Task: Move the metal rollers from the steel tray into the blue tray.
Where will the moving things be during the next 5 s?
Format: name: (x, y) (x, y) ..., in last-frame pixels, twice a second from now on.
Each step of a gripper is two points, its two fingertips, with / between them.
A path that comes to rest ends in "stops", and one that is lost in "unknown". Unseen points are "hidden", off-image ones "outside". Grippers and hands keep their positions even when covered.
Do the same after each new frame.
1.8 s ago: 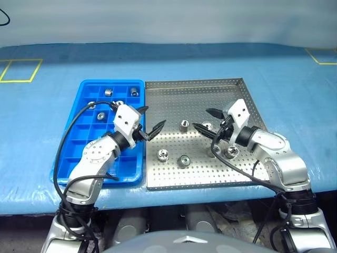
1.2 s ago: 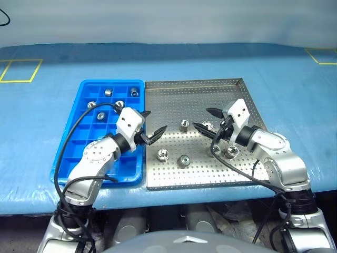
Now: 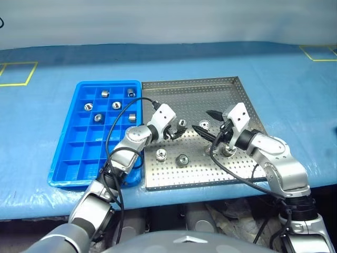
metal roller: (182, 125) (181, 125) (181, 125) (179, 123) (127, 122) (81, 119) (90, 123) (93, 128) (87, 132) (84, 134) (81, 136)
metal roller: (182, 160) (182, 160) (182, 160) (181, 160) (183, 161) (192, 163) (191, 163) (191, 163) (187, 162) (184, 161) (182, 160)
metal roller: (161, 155) (161, 155) (161, 155) (160, 155) (162, 155) (172, 155) (171, 155) (171, 155) (166, 155) hidden hidden
metal roller: (211, 150) (211, 150) (210, 150) (210, 149) (213, 150) (222, 155) (222, 155) (222, 155) (218, 153) (215, 152) (212, 150)
metal roller: (229, 150) (229, 150) (228, 150) (227, 150) (230, 151) (240, 159) (240, 159) (239, 159) (236, 155) (232, 153) (229, 151)
left gripper: (175, 119)/(187, 128) (177, 121)/(186, 128) (176, 122)/(186, 127) (175, 120)/(185, 126) (123, 116)/(133, 126) (74, 116)/(87, 118) (84, 120)/(95, 122) (64, 117)/(101, 120) (163, 109)/(180, 130) (169, 123)/(183, 143) (176, 137)/(187, 155)
right gripper: (206, 112)/(192, 125) (205, 111)/(191, 125) (205, 110)/(190, 124) (204, 111)/(189, 125) (191, 118)/(182, 134) (170, 116)/(163, 135) (167, 117)/(161, 137) (169, 113)/(162, 134) (193, 111)/(183, 130) (196, 121)/(187, 141) (200, 132)/(191, 152)

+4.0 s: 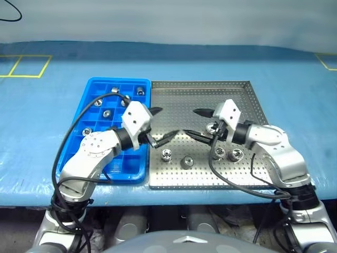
metal roller: (87, 132) (84, 134) (81, 136) (78, 137) (78, 137) (78, 137) (78, 137) hidden hidden (96, 126) (95, 126)
metal roller: (187, 162) (184, 161) (182, 160) (180, 160) (178, 159) (176, 157) (168, 138) (105, 115) (86, 141) (75, 157) hidden
metal roller: (166, 155) hidden hidden hidden hidden hidden (160, 154) (162, 153) (168, 153) stops
metal roller: (218, 153) (215, 152) (212, 150) (209, 149) (209, 148) (210, 148) (210, 148) (211, 151) (218, 154) (222, 156) (221, 155)
metal roller: (236, 155) (232, 153) (229, 151) (226, 150) (226, 149) (226, 149) (226, 149) hidden hidden (240, 159) (240, 160)
left gripper: (163, 109)/(180, 130) (169, 123)/(183, 143) (176, 137)/(187, 155) (182, 151)/(189, 168) (181, 150)/(188, 164) (181, 150)/(187, 161) (173, 131)/(182, 138) (104, 110)/(115, 113) (84, 135)/(98, 137) (71, 148)/(90, 150) (86, 135)/(114, 142)
right gripper: (193, 111)/(183, 130) (196, 121)/(187, 141) (200, 132)/(191, 152) (203, 140)/(194, 159) (202, 137)/(194, 157) (202, 134)/(193, 154) (201, 132)/(191, 151) (187, 131)/(181, 151) (173, 131)/(169, 153) (165, 131)/(163, 154) (172, 130)/(168, 152)

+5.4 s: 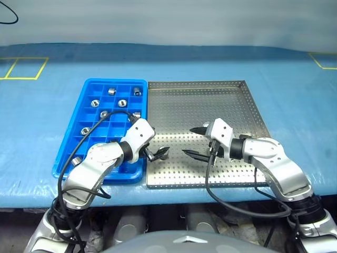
metal roller: (85, 131) (80, 133) (74, 136) (74, 136) (75, 136) hidden (78, 133) stops
metal roller: (164, 153) (159, 152) (154, 151) (153, 148) (152, 144) (152, 143) (154, 143) (154, 143) (155, 143) (155, 142) (161, 133)
metal roller: (213, 151) (210, 150) (207, 148) (207, 148) (208, 148) hidden hidden hidden hidden hidden hidden
left gripper: (155, 129)/(170, 147) (156, 134)/(165, 149) (158, 140)/(160, 151) (159, 135)/(161, 144) (161, 125)/(164, 132) (144, 116)/(148, 122) (142, 121)/(147, 127) (142, 124)/(147, 129) (139, 125)/(144, 130) stops
right gripper: (189, 130)/(182, 150) (189, 129)/(181, 150) (189, 129)/(180, 149) (189, 128)/(180, 148) (189, 127)/(180, 147) (181, 126)/(172, 147) (174, 126)/(166, 147) (161, 127)/(153, 146) (155, 133)/(148, 149) (155, 134)/(148, 145) (161, 127)/(153, 137)

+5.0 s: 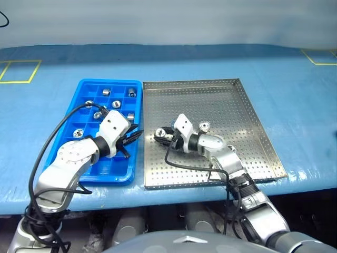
metal roller: (78, 133) (78, 133) (85, 128) (87, 127) (88, 126) (88, 125) (89, 125) (91, 124) (79, 131) (58, 146) (47, 156)
metal roller: hidden hidden (71, 162) (73, 160) hidden hidden hidden hidden (64, 165) (47, 184) (38, 197)
metal roller: (161, 134) (156, 126) (124, 139) (118, 131) (115, 124) (118, 122) (118, 126) (121, 128) hidden (92, 141) (83, 148)
metal roller: hidden (210, 152) (218, 154) (219, 155) (219, 156) (220, 156) (220, 157) hidden (213, 154) (197, 147) hidden
metal roller: (230, 151) hidden (235, 157) (236, 158) (237, 160) (237, 160) (237, 160) (239, 161) (231, 156) (212, 145) (203, 141)
left gripper: (138, 125)/(143, 130) (111, 121)/(117, 126) (60, 127)/(70, 129) (63, 138)/(73, 140) (69, 144)/(78, 145) (72, 145)/(81, 147) (74, 144)/(83, 146) (98, 126)/(106, 128) (162, 113)/(168, 120) (185, 127)/(196, 146) (190, 137)/(198, 157)
right gripper: (161, 128)/(153, 138) (157, 120)/(149, 130) (123, 131)/(120, 146) (118, 124)/(114, 138) (114, 117)/(110, 131) (118, 115)/(113, 128) (120, 112)/(113, 131) (130, 89)/(118, 110) (198, 90)/(180, 107) (229, 96)/(205, 110) (232, 94)/(208, 108)

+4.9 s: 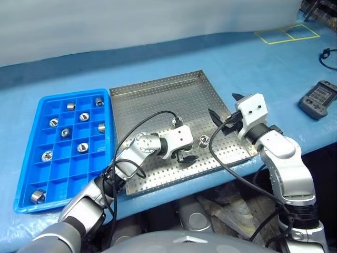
metal roller: hidden hidden (187, 145) (187, 143) (182, 137) (177, 135) (176, 136) (179, 137) stops
metal roller: (203, 141) (203, 141) (202, 141) (200, 140) (189, 139) (183, 137) (185, 136) (187, 134) stops
left gripper: (190, 137)/(199, 157) (190, 138)/(196, 153) (190, 139)/(195, 148) (189, 137)/(195, 145) (181, 133)/(188, 141) (175, 131)/(182, 139) (171, 134)/(180, 141) (171, 134)/(181, 142) (174, 133)/(183, 142) (176, 133)/(185, 143) (177, 132)/(186, 142)
right gripper: (232, 94)/(208, 109) (232, 92)/(208, 107) (231, 91)/(207, 106) (230, 90)/(205, 106) (216, 102)/(196, 118) (208, 112)/(191, 129) stops

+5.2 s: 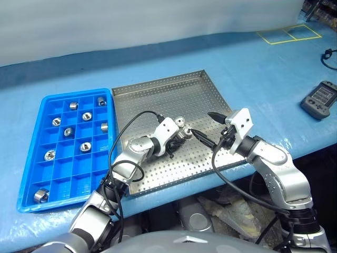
metal roller: (180, 135) (175, 137) (168, 138) (162, 139) (163, 135) (163, 130) (163, 130) (163, 130) (163, 129) (164, 122) (166, 114)
metal roller: (187, 132) (183, 133) (177, 135) (172, 137) (173, 132) (174, 128) (174, 128) (174, 128) (174, 127) (174, 126) (170, 127)
left gripper: (177, 131)/(185, 140) (172, 132)/(179, 142) (166, 134)/(172, 144) (161, 134)/(166, 145) (162, 129)/(168, 140) (162, 125)/(169, 136) (162, 124)/(169, 135) (162, 124)/(169, 135) (162, 123)/(169, 135) (164, 116)/(170, 127) (166, 108)/(173, 119)
right gripper: (207, 113)/(190, 129) (204, 117)/(188, 132) (199, 121)/(184, 136) (192, 128)/(179, 145) (183, 126)/(173, 148) (180, 119)/(175, 135) (179, 117)/(174, 133) (177, 118)/(173, 133) (172, 120)/(168, 133) (174, 119)/(170, 129) (173, 121)/(165, 128)

